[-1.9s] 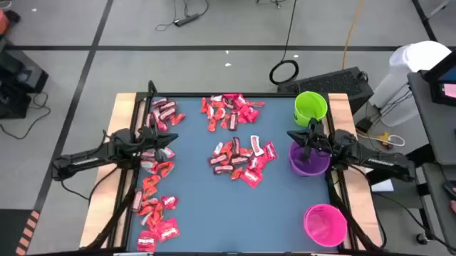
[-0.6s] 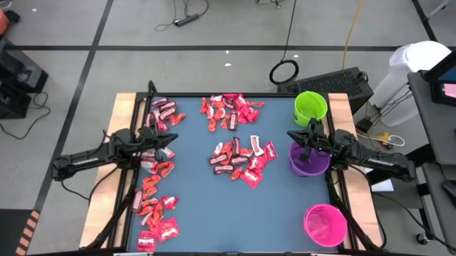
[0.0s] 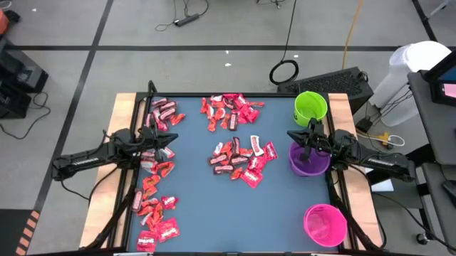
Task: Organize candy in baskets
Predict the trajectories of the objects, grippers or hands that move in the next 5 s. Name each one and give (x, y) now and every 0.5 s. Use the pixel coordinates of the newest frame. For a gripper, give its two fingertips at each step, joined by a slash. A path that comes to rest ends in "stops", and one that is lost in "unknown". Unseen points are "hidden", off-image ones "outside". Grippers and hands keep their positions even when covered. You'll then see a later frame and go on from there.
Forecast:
robot's left gripper: (178, 136)/(178, 136) (178, 136)/(178, 136) (176, 132)/(176, 133) (175, 120)/(175, 120) (194, 117)/(194, 117) (196, 117)/(197, 119) (199, 117)/(205, 125) (206, 123)/(213, 130) (209, 123)/(215, 130) (209, 126)/(213, 131) (214, 129)/(214, 129)
robot's right gripper: (287, 133)/(287, 133) (287, 133)/(287, 133) (290, 128)/(290, 128) (291, 127)/(291, 126) stops

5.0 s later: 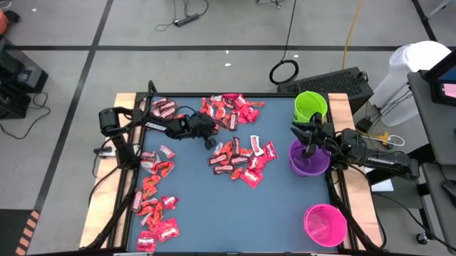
orange-red wrapped candy: (216, 125) (225, 130) (233, 134) (230, 135) (227, 136) (226, 137) (226, 139) (239, 129) (272, 102) (291, 91) hidden
robot's left gripper: (214, 129)/(214, 129) (223, 136)/(223, 136) (230, 139)/(230, 139) (222, 136)/(222, 136) (222, 139)/(222, 139) (223, 143)/(223, 143) (223, 144)/(223, 145) (222, 143)/(222, 150) stops
robot's right gripper: (291, 128)/(292, 123) (286, 131)/(287, 126) (273, 129)/(274, 122) (258, 128)/(261, 119) (241, 137)/(242, 128) (227, 142)/(227, 132) (223, 143)/(223, 139) (230, 132)/(230, 131) (272, 101)/(273, 100) (302, 93)/(303, 92) (303, 101)/(304, 100)

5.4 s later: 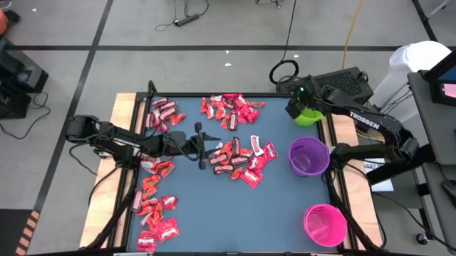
orange-red wrapped candy: (256, 104) (256, 104) hidden hidden hidden hidden (269, 93) (280, 94) hidden hidden (305, 111)
robot's right gripper: (295, 100)/(302, 95) (264, 101)/(270, 94) (254, 105)/(258, 98) (255, 106)/(259, 100) (258, 104)/(260, 101) (257, 102)/(257, 101) (265, 97)/(265, 97) (288, 96)/(288, 95) (302, 104)/(302, 104) (309, 103)/(309, 102) (305, 102)/(310, 98)

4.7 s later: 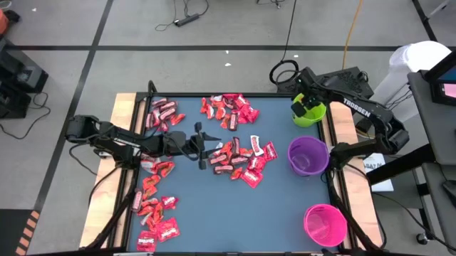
orange-red wrapped candy: (219, 114) (219, 114) (219, 114) (219, 114) (219, 114) (219, 114) (219, 114) (219, 112) (223, 114) (225, 116) (227, 119)
robot's left gripper: (221, 140)/(222, 148) (221, 140)/(222, 148) (221, 140)/(222, 148) (217, 129)/(220, 137) (212, 116)/(216, 121) (218, 113)/(221, 118) (217, 113)/(221, 118) (218, 118)/(218, 118) (222, 118)/(222, 118) (224, 119)/(224, 119) (227, 124)/(227, 124)
robot's right gripper: (308, 103)/(310, 101) (294, 99)/(300, 95) (261, 97)/(265, 91) (246, 109)/(250, 103) (246, 109)/(250, 103) (248, 111)/(251, 105) (249, 113)/(252, 106) (248, 112)/(251, 105) (247, 112)/(251, 105) (236, 122)/(238, 113) (227, 127)/(229, 117)

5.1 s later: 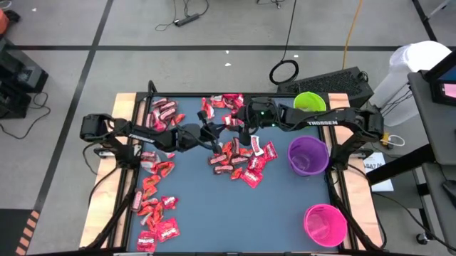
orange-red wrapped candy: (227, 119) (227, 118) hidden hidden hidden (307, 110) stops
orange-red wrapped candy: (204, 106) (204, 106) (204, 106) (204, 106) (204, 106) (204, 106) (204, 106) (204, 106) (204, 105) (206, 103) (214, 108)
robot's left gripper: (227, 124)/(227, 124) (228, 124)/(228, 125) (225, 126)/(228, 134) (223, 128)/(226, 136) (224, 129)/(227, 137) (223, 128)/(226, 136) (211, 112)/(216, 119) (198, 103)/(204, 108) (201, 106)/(207, 110) (203, 107)/(204, 107) (212, 107)/(213, 107)
robot's right gripper: (227, 127)/(228, 118) (227, 119)/(227, 118) (244, 109)/(244, 108) (288, 96)/(288, 95) (305, 101)/(306, 100) (303, 99)/(309, 94) (277, 98)/(283, 91) (273, 102)/(279, 94) stops

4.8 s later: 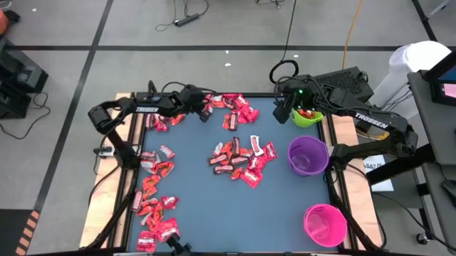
orange-red wrapped candy: (207, 102) (224, 117) (234, 125) (237, 126) (237, 126) (259, 110) hidden hidden hidden (305, 112) (305, 112)
robot's left gripper: (204, 103)/(205, 104) (226, 117)/(227, 118) (234, 129)/(234, 130) (234, 128)/(234, 130) (234, 128)/(234, 129) (225, 133)/(226, 141) (223, 142)/(224, 149) (215, 137)/(216, 145) (210, 126)/(213, 133) (202, 113)/(206, 117) (207, 112)/(212, 116)
robot's right gripper: (274, 102)/(280, 95) (260, 115)/(263, 106) (248, 124)/(249, 114) (236, 131)/(236, 121) (236, 126)/(236, 126) (250, 113)/(251, 112) (292, 90)/(293, 89) (309, 99)/(310, 98) (306, 100)/(311, 96) (296, 82)/(303, 78) (291, 86)/(297, 81)

